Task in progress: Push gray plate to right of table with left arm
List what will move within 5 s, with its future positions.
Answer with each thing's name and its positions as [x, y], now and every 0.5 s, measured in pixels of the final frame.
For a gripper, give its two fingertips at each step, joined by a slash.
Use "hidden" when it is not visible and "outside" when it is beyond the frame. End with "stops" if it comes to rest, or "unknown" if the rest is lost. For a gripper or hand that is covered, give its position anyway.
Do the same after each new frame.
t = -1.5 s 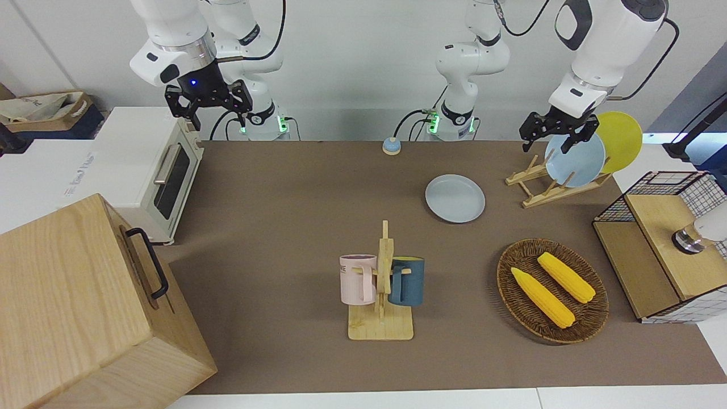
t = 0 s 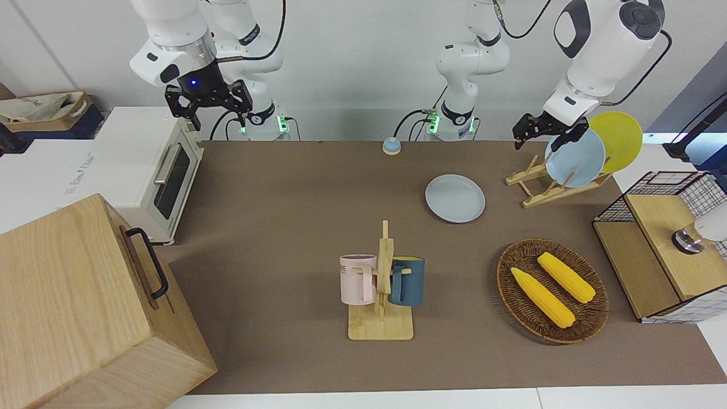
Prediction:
gray plate: [456, 199] [456, 199] [456, 199] [456, 199] [456, 199] [456, 199] [456, 199] [451, 198] [411, 202] [353, 204] [327, 203]
right gripper: [517, 149]/[553, 150] [502, 161]/[537, 162] [488, 173]/[520, 174] [476, 182]/[505, 182] [468, 188]/[497, 188] [468, 194]/[495, 193] [475, 196]/[486, 195] [475, 198]/[478, 197] [435, 200]/[440, 199] [378, 202]/[382, 201] [352, 201]/[356, 199]

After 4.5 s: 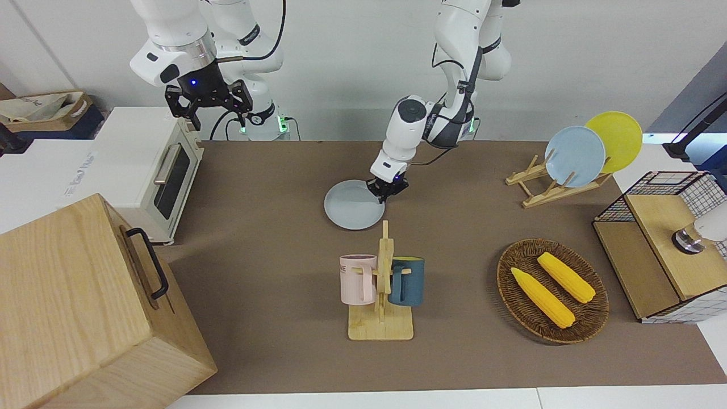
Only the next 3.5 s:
gray plate: [354, 204] [328, 203] [302, 202] [293, 203] stops
right gripper: [379, 202]/[384, 201] [354, 201]/[358, 200] [328, 200]/[332, 198] [318, 201]/[325, 199] [321, 203]/[346, 201] [355, 195]/[387, 194] [414, 182]/[449, 181] [456, 172]/[492, 172]

